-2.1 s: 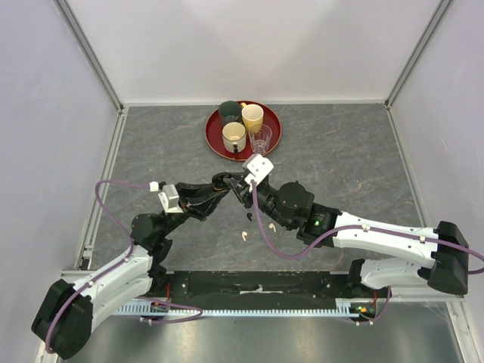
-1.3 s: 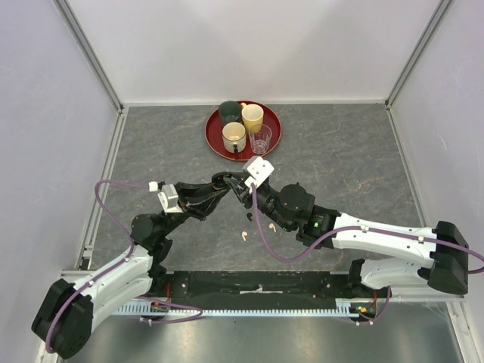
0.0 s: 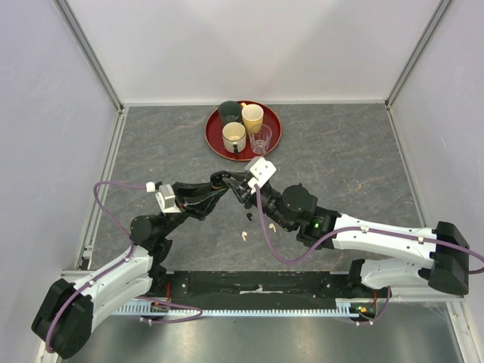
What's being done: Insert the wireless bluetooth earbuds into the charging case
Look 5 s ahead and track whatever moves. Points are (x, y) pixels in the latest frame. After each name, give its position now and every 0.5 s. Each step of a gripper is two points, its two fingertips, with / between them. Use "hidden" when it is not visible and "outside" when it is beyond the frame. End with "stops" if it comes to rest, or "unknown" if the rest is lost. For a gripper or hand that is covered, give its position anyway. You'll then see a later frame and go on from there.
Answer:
robot's right gripper: (224, 176)/(228, 173) (225, 177)/(228, 174) (221, 177)/(224, 173) (219, 181)/(228, 171) (218, 182)/(237, 163) (235, 149)/(260, 138) (221, 168)/(237, 164) (218, 181)/(230, 181) (217, 179)/(223, 179) stops

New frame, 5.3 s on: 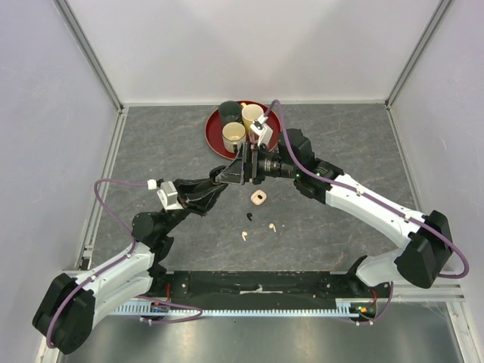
black charging case: (219, 175) (210, 176) (203, 182) (197, 188) (198, 188) (198, 188) (199, 188) (199, 187) (200, 186) (201, 183) (205, 182)
black earbud: (250, 216) (250, 216) (250, 216) (250, 216) (250, 217) (250, 217) (250, 217) (250, 217) hidden hidden (240, 172)
robot's left gripper: (223, 177)/(226, 182) (212, 177)/(216, 182) (205, 182)/(209, 188) (200, 189)/(204, 194) (199, 190)/(204, 195) (201, 189)/(205, 194) (201, 188)/(206, 193) (201, 188)/(206, 193) (202, 187)/(206, 192) (203, 184)/(208, 189) (208, 182)/(212, 187)
robot's right gripper: (218, 178)/(230, 177) (245, 160)/(264, 156) (257, 185)/(278, 185) (246, 212)/(261, 210) (247, 215)/(256, 213) (247, 215)/(254, 214) (247, 214)/(252, 213) (248, 213)/(252, 212) (249, 185)/(253, 185) (258, 165)/(261, 164) (237, 169)/(239, 167)

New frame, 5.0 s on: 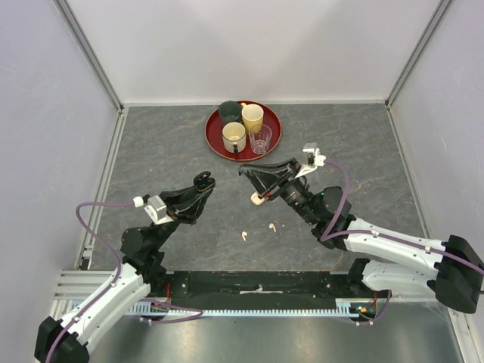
robot's right gripper: (241, 167)/(243, 165) (217, 181)/(219, 178) (212, 180)/(214, 178) (210, 181)/(212, 178) (209, 181)/(211, 179) (207, 181)/(209, 178) (209, 180)/(211, 178) (210, 180)/(212, 178) (208, 181)/(212, 177) (207, 183)/(214, 177) (210, 177)/(223, 165)

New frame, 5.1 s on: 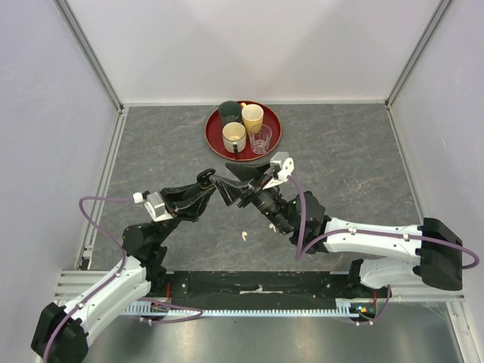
black charging case: (206, 178) (211, 182) (221, 188) (230, 189) (235, 188) (233, 184) (229, 181) (226, 183) (230, 187) (238, 185) (237, 185)
robot's left gripper: (211, 180)/(215, 185) (210, 181)/(214, 186) (222, 188)/(225, 195) (233, 190)/(235, 198) (237, 189)/(238, 196) (235, 182)/(238, 189) (231, 178)/(234, 182) (223, 184)/(227, 185) (233, 186)/(236, 185) (241, 186)/(243, 184) (237, 188)/(241, 182)
robot's right gripper: (211, 176)/(225, 163) (218, 160)/(245, 148) (225, 158)/(251, 147) (231, 155)/(256, 146) (227, 164)/(250, 154) (228, 167)/(251, 158) (254, 150)/(281, 150) (262, 149)/(287, 152) (264, 152)/(289, 154) stops

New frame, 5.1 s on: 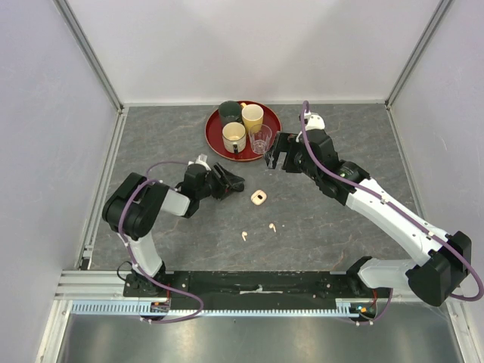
robot's left gripper: (236, 188)/(243, 179) (229, 191)/(241, 180) (213, 182)/(229, 175) (189, 179)/(209, 177) (187, 187)/(208, 189) (186, 188)/(207, 191) stops
robot's right gripper: (266, 155)/(290, 157) (268, 156)/(293, 158) (272, 160)/(297, 158) (270, 190)/(285, 171) (280, 198)/(285, 174) (270, 200)/(268, 178) (266, 215)/(259, 197) (263, 210)/(257, 191) (262, 208)/(258, 192) (259, 210)/(260, 195) (258, 203)/(266, 188)

